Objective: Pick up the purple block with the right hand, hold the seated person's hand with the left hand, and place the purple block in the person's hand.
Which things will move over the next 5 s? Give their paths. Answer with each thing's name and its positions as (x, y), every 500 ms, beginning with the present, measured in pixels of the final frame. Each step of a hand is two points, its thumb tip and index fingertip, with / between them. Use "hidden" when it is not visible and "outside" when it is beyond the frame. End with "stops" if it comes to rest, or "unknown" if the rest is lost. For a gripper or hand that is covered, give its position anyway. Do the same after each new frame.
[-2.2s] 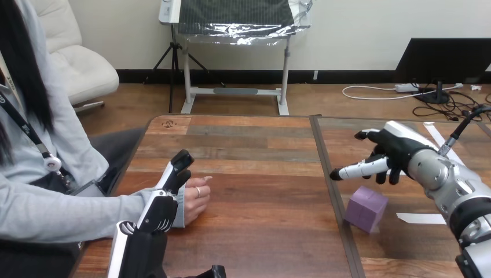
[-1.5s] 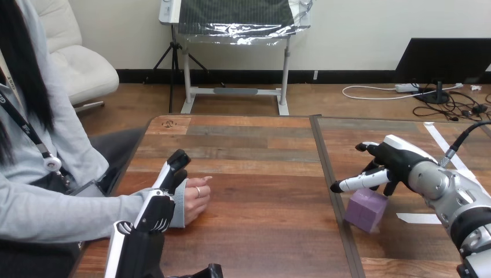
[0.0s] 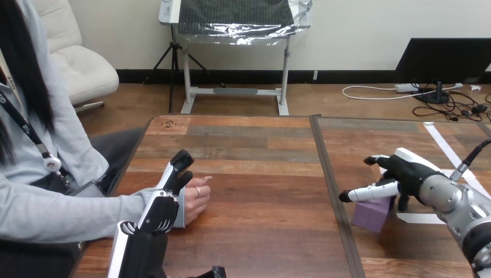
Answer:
purple block: (372, 212) (376, 215) (377, 216) (377, 216) (377, 216) (377, 216) (377, 216) (377, 216) (379, 227) (381, 235) (386, 238)
right robot hand: (342, 197)/(366, 161) (342, 199)/(365, 164) (341, 199)/(364, 165) (339, 198)/(363, 166) (339, 194)/(363, 166) (339, 189)/(365, 164) (341, 188)/(366, 162) (342, 189)/(366, 162) (345, 197)/(364, 163) (350, 209)/(364, 166) (356, 216)/(366, 166)
person's hand: (210, 177)/(209, 189) (210, 177)/(209, 189) (210, 177)/(209, 189) (210, 177)/(209, 189) (210, 176)/(209, 188) (207, 175)/(209, 187) (192, 177)/(206, 187) (189, 172)/(207, 187) (189, 173)/(206, 187) (189, 173)/(206, 187) (196, 175)/(206, 188)

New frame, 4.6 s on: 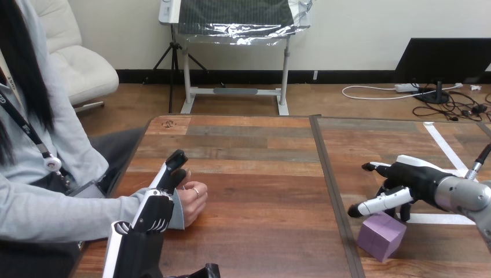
purple block: (381, 237) (387, 239) (391, 240) (391, 240) (391, 240) (391, 240) (391, 240) (391, 240) (391, 240) (391, 241) (377, 240)
right robot hand: (351, 212)/(364, 167) (357, 217)/(367, 166) (361, 220)/(369, 167) (357, 214)/(373, 169) (357, 198)/(377, 160) (358, 169)/(379, 136) (366, 134)/(382, 106) (383, 99)/(385, 81) (411, 69)/(379, 68) (412, 63)/(360, 64) (390, 74)/(341, 74)
person's hand: (189, 173)/(206, 187) (198, 176)/(206, 188) (209, 184)/(207, 191) (209, 184)/(207, 190) stops

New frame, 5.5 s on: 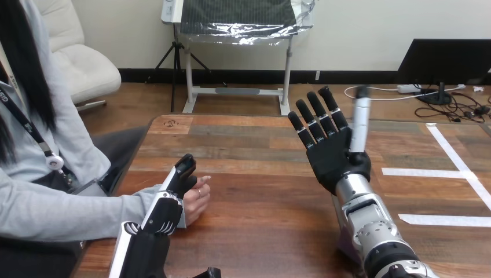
right robot hand: (362, 89)/(323, 90) (337, 93)/(329, 104) (332, 94)/(331, 114) (330, 94)/(328, 114) (329, 94)/(327, 112) (339, 90)/(318, 100) (349, 87)/(310, 88) (353, 85)/(314, 80) (345, 84)/(336, 76) (351, 100)/(361, 74) (368, 127)/(389, 75)
person's hand: (209, 177)/(209, 188) (209, 177)/(209, 187) (208, 177)/(208, 187) (206, 175)/(208, 187) (203, 174)/(207, 187) (202, 173)/(207, 187) (201, 173)/(207, 187) (201, 173)/(207, 187) (197, 176)/(203, 186) (194, 180)/(199, 186) (193, 180)/(199, 187)

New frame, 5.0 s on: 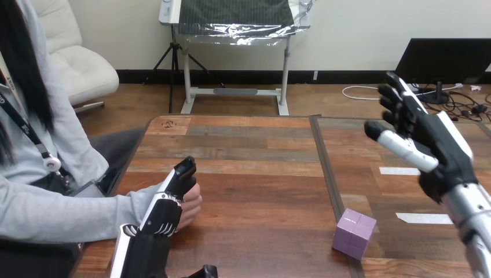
left robot hand: (211, 268)/(190, 160) (211, 267)/(189, 160) (210, 267)/(189, 160) (209, 266)/(185, 158) (210, 270)/(186, 158) (210, 274)/(185, 161) (208, 275)/(183, 162) (208, 275)/(183, 161) (207, 275)/(182, 160) (205, 276)/(178, 158) (204, 277)/(176, 158)
right robot hand: (368, 127)/(389, 75) (357, 165)/(381, 108) (353, 189)/(374, 134) (350, 209)/(369, 157) (345, 224)/(364, 176) (343, 229)/(363, 178) (342, 233)/(363, 180) (341, 236)/(362, 182) (340, 241)/(362, 185) (342, 247)/(362, 191) (346, 249)/(366, 195)

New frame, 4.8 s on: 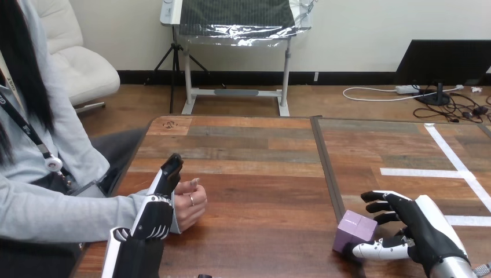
purple block: (355, 236) (357, 234) (360, 231) (364, 226) (367, 220) (368, 218) (370, 218) (377, 218) (383, 217) (383, 214) (384, 210)
right robot hand: (345, 250)/(364, 197) (347, 247)/(370, 193) (352, 247)/(376, 193) (357, 245)/(377, 204) (360, 240)/(382, 204) (361, 239)/(384, 203) (363, 240)/(386, 203) (369, 239)/(393, 203) (374, 238)/(399, 203) (373, 234)/(399, 200) (372, 230)/(400, 198)
person's hand: (198, 180)/(204, 189) (198, 179)/(204, 189) (198, 179)/(204, 189) (199, 179)/(204, 189) (200, 179)/(205, 189) (201, 179)/(206, 189) (202, 180)/(206, 189) (206, 183)/(206, 192) (209, 185)/(206, 194) stops

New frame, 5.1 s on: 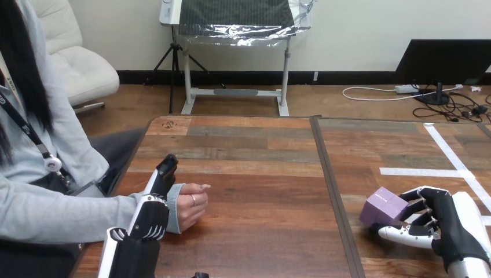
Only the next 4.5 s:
purple block: (384, 210) (376, 199) (367, 187) (360, 178) (354, 175) (349, 171) (341, 169) (335, 168) (329, 166) (328, 162)
left robot hand: (201, 275)/(172, 158) (218, 273)/(183, 164) (226, 265)/(185, 176) (218, 259)/(172, 172) (203, 248)/(153, 164) (199, 245)/(149, 160) (191, 240)/(147, 156) (181, 234)/(149, 153) (172, 229)/(151, 150) (165, 229)/(153, 157)
right robot hand: (372, 230)/(400, 197) (364, 217)/(395, 187) (353, 205)/(385, 177) (345, 197)/(379, 169) (340, 193)/(374, 166) (336, 190)/(369, 162) (328, 189)/(361, 160) (323, 187)/(355, 159) (317, 185)/(350, 158) (317, 182)/(349, 154)

